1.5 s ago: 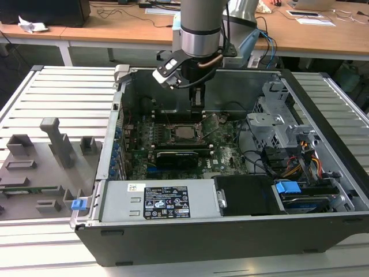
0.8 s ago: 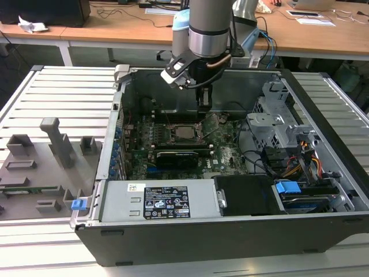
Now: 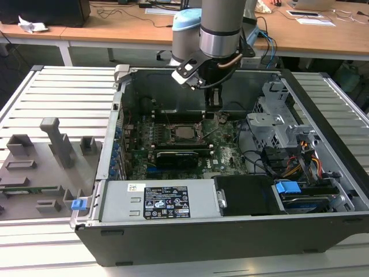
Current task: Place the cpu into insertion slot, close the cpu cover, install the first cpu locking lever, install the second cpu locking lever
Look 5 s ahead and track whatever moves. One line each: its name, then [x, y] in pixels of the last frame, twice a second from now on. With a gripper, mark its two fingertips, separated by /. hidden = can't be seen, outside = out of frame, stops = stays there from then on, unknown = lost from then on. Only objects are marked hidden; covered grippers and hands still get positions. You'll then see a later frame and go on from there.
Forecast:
gripper: [210, 118]/[210, 118] [213, 118]/[213, 118] [218, 118]/[218, 118] [220, 118]/[220, 118] [222, 118]/[222, 118] [225, 118]/[225, 118] [227, 118]/[227, 118] [227, 119]/[226, 119] [224, 121]/[224, 121] stops

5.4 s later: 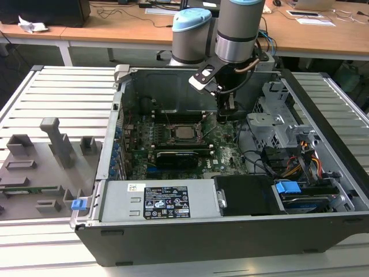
gripper: [221, 121]/[221, 121] [221, 121]/[221, 121] [220, 121]/[220, 121] [219, 121]/[219, 121] [218, 121]/[218, 121] [217, 121]/[217, 121] [217, 121]/[217, 121] [216, 121]/[216, 121] stops

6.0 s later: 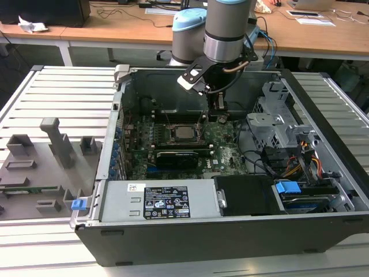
metal CPU socket cover: [202, 123] [200, 123] [199, 123] [197, 124] [195, 125] [193, 126] [191, 128] [189, 129] [188, 130] stops
gripper: [212, 121]/[212, 121] [210, 121]/[210, 121] [207, 122]/[207, 121] [205, 123]/[205, 122] [202, 124]/[202, 124] [199, 127]/[199, 126] [196, 128]/[196, 128] [191, 129]/[191, 128] [190, 129]/[190, 129] [189, 129]/[189, 129] [184, 130]/[184, 130]

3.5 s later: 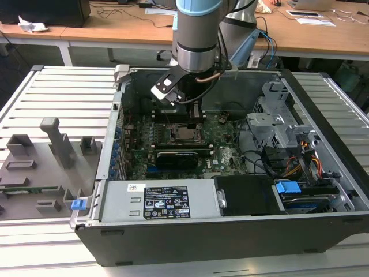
gripper: [191, 129]/[191, 128] [190, 129]/[190, 129] [189, 129]/[189, 129] [184, 130]/[184, 130] [182, 131]/[182, 131] stops

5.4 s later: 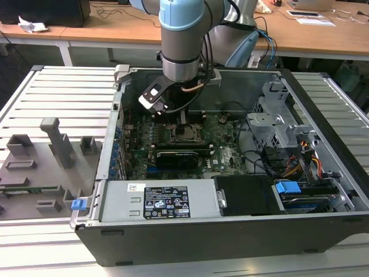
gripper: [181, 133]/[180, 133] [182, 134]/[182, 133] [182, 133]/[182, 133] [183, 131]/[183, 131] [183, 130]/[183, 130] [182, 130]/[181, 130] [181, 130]/[181, 130] [185, 130]/[184, 130] [186, 130]/[186, 130] [189, 130]/[189, 130] [190, 129]/[190, 129]

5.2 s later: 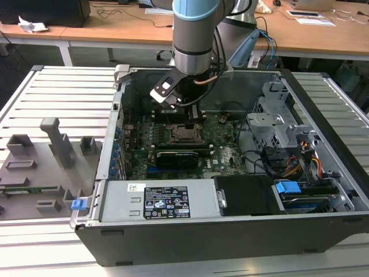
gripper: [190, 129]/[190, 128] [190, 128]/[190, 128] [190, 127]/[190, 127] [190, 125]/[190, 125] [190, 124]/[190, 123] [191, 119]/[191, 119] [192, 112]/[192, 112] stops

